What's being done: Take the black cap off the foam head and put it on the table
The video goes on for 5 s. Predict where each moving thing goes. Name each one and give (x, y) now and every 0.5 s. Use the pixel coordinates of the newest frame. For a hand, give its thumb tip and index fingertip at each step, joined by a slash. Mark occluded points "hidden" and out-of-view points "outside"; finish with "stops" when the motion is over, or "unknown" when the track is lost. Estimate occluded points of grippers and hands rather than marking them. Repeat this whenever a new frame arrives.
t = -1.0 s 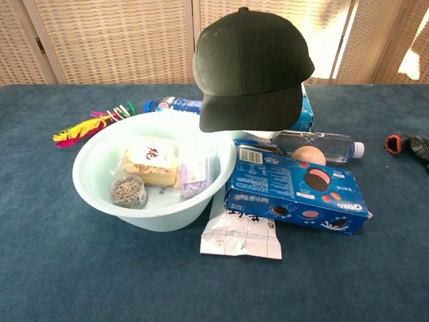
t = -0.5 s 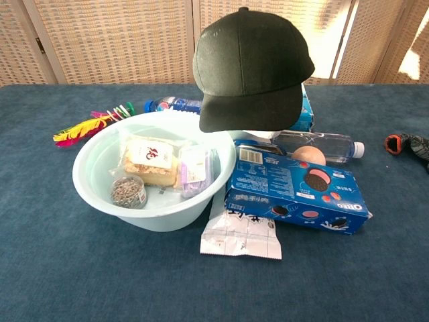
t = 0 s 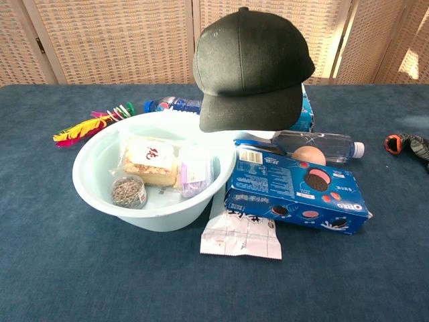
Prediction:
black baseball cap: (252, 70) (252, 70) (252, 70) (252, 70) (252, 70) (252, 70) (252, 70) (252, 69) (251, 68) (251, 62) (249, 49)
five-fingered robot hand: outside (52, 131)/(80, 100) (124, 132)/(148, 104) (182, 132)/(206, 101) (204, 137)/(226, 105) (225, 136)/(246, 104) (241, 136)/(261, 101) (247, 133)/(265, 97) (249, 130)/(256, 107) (243, 111)/(247, 100) (242, 77)/(244, 68)

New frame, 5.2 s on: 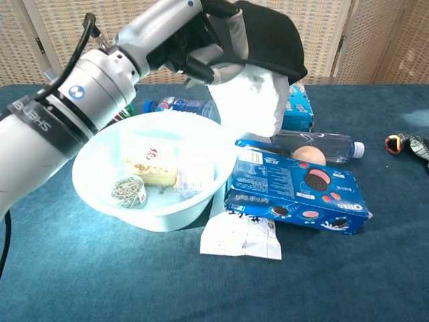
black baseball cap: (248, 45) (242, 39) (229, 35) (178, 25) (113, 41) (77, 70) (83, 99) (76, 113) (70, 128) (69, 132) (69, 132)
five-fingered robot hand: (242, 66)/(243, 57) outside outside outside outside (67, 20)/(68, 12) (60, 76)/(59, 69) (32, 121)/(34, 114) (3, 150)/(32, 117) (0, 110)/(15, 75) outside

